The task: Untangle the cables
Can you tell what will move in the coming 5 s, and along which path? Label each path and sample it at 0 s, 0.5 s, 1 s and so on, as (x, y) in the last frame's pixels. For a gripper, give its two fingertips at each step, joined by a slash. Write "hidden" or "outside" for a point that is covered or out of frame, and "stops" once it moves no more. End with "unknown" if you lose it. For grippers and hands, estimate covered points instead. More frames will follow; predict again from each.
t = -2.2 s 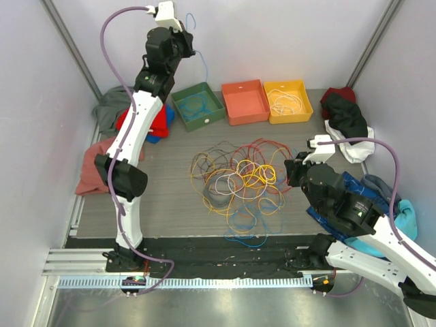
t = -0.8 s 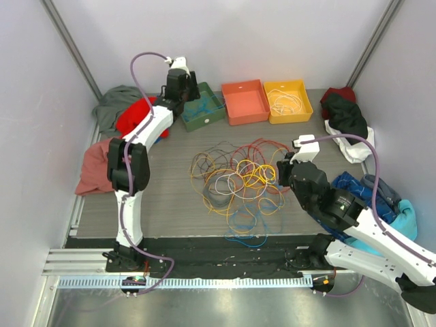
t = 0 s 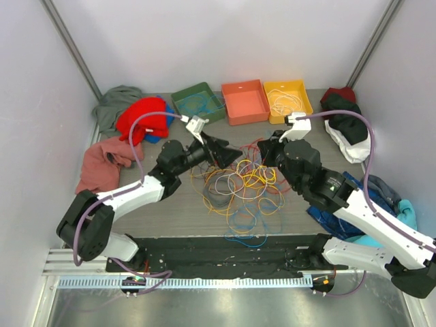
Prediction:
short blue cable: (268, 155) (263, 148) (257, 144) (233, 119) (201, 86) (198, 106) stops
robot's left gripper: (229, 142)/(242, 151) (247, 147)/(256, 162) (257, 155)/(258, 155) (228, 101)/(228, 101) (206, 77)/(206, 77) (193, 97)/(205, 95) (184, 94)/(208, 90) (199, 173)/(223, 173) (222, 210)/(242, 222) (236, 202)/(255, 213) (219, 189)/(240, 197)
robot's right gripper: (261, 142)/(261, 142) (255, 141)/(255, 141) (255, 142)/(261, 142) (269, 154)/(286, 156) (277, 157)/(296, 159) (275, 157)/(294, 158) (272, 159)/(290, 161) (270, 169)/(287, 171) (270, 180)/(285, 184) (271, 182)/(286, 185) (287, 165)/(304, 170)

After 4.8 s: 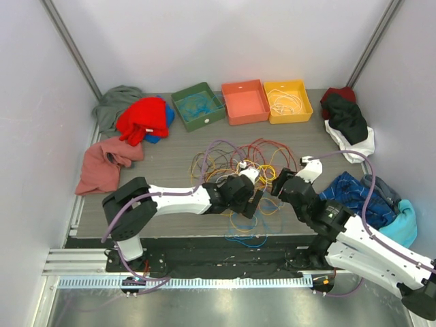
thin red wire: (251, 162) (251, 162) (251, 162) (251, 162) (251, 162) (250, 152) (251, 139) (251, 140) (251, 142) (250, 144) (247, 123)
robot's left gripper: (235, 199)/(253, 209) (203, 175)/(224, 179) (189, 176)/(210, 176) (192, 182)/(212, 182) (191, 185)/(211, 184) (189, 181)/(208, 180) (191, 164)/(212, 165) (201, 150)/(219, 158) (221, 147)/(236, 161) (231, 139)/(245, 156) (187, 152)/(210, 151)
robot's right gripper: (274, 181)/(290, 185) (290, 133)/(308, 139) (256, 156)/(267, 157) (252, 161)/(263, 162) (250, 155)/(255, 156) (251, 123)/(251, 123) (251, 102)/(251, 102) (253, 101)/(253, 101) (244, 116)/(244, 116) (244, 122)/(244, 122) (242, 91)/(242, 91)

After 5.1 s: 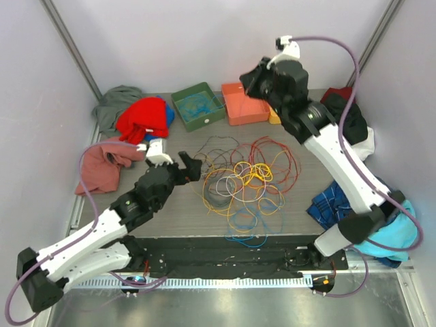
thin red wire: (246, 119) (248, 81) (251, 52) (249, 55) (249, 56) (250, 50) (245, 59) (238, 87) (243, 103) (245, 107) (245, 107)
robot's left gripper: (178, 163)/(200, 160) (172, 188)/(191, 183) (176, 191)/(196, 186) (182, 188)/(202, 185) (183, 187)/(203, 185) (184, 186)/(204, 184) (185, 185)/(205, 183) (184, 186)/(204, 184) (183, 184)/(202, 182) (183, 184)/(203, 183) (186, 188)/(205, 185)
robot's right gripper: (243, 77)/(243, 77) (251, 21)/(251, 21) outside (252, 11)/(252, 11) (249, 15)/(249, 15) (252, 6)/(252, 6) (252, 7)/(252, 7) (230, 46)/(230, 46) (233, 78)/(233, 78) (236, 78)/(249, 82) (236, 82)/(252, 88)

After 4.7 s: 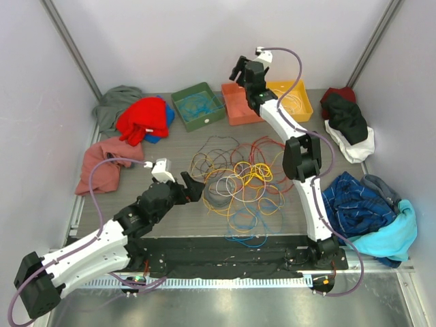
thin red wire: (245, 107) (245, 107) (247, 117) (247, 123) stops
orange tray: (245, 102) (245, 102) (247, 113) (247, 119) stops
robot's left gripper: (184, 185)/(203, 183) (188, 189)/(207, 187) (189, 190)/(206, 187) (190, 188)/(207, 185) (193, 191)/(211, 188) (198, 188)/(216, 185) stops
robot's right gripper: (233, 70)/(248, 76) (237, 98)/(253, 103) (246, 119)/(262, 124) (253, 101)/(261, 104) (264, 153)/(273, 155) (259, 162)/(272, 165) (263, 154)/(274, 159) (292, 148)/(303, 156) (298, 165)/(309, 172) (300, 167)/(304, 170) (299, 172)/(299, 172)

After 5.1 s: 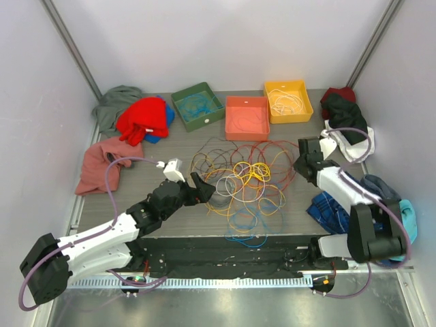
thick red cable: (266, 166) (266, 166) (266, 166) (266, 166) (265, 166) (260, 165) (248, 165) (240, 155) (242, 129) (243, 122) (243, 127)
yellow cable: (244, 185) (244, 185) (244, 185) (244, 185) (244, 185) (241, 184) (236, 184) (232, 183) (229, 179) stops
white cable: (240, 183) (240, 183) (240, 183) (240, 183) (240, 183) (237, 184) (231, 184) (227, 182) (226, 178) stops
robot's left gripper: (197, 189)/(214, 187) (196, 187)/(213, 184) (195, 184)/(212, 181) (191, 188)/(207, 185) (190, 189)/(206, 186) (190, 191)/(207, 187) (192, 192)/(208, 189) (188, 187)/(204, 184) (187, 185)/(203, 182) (211, 168)/(230, 178) (238, 149)/(258, 161)
robot's right gripper: (300, 167)/(300, 167) (308, 134)/(308, 134) (289, 146)/(300, 153) (291, 167)/(300, 172) (294, 169)/(297, 170) (284, 164)/(284, 164) (240, 175)/(240, 175) (220, 127)/(220, 127) (243, 75)/(243, 75) (241, 78)/(241, 78) (236, 89)/(236, 89)

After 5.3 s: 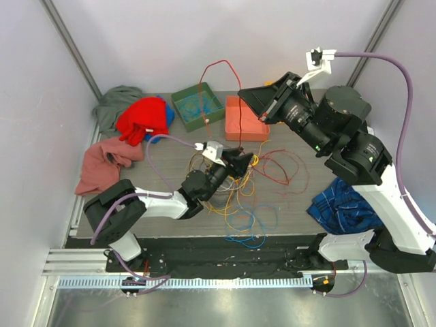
thick red cable: (243, 130) (237, 139) (221, 141) (205, 132) (202, 120) (208, 115) (207, 121) (229, 130) (250, 140) (250, 147) (251, 149)
yellow cable: (230, 179) (225, 180) (221, 182) stops
robot's left gripper: (242, 147)/(252, 152) (237, 141)/(237, 142) (199, 95)/(200, 96) (212, 59)/(212, 59) (213, 41)/(214, 42) (215, 36)/(216, 37) (215, 43)/(216, 43) (203, 74)/(204, 75) (229, 110)/(230, 111) (237, 125)/(247, 135) (231, 128)/(243, 142)
robot's right gripper: (241, 92)/(241, 92) (258, 107)/(258, 107) (258, 138)/(271, 139) (241, 162)/(253, 160) (240, 178)/(251, 174) (224, 163)/(238, 159) (222, 147)/(229, 146) (244, 99)/(244, 99) (250, 100)/(250, 100) (243, 111)/(243, 111) (242, 114)/(242, 114)

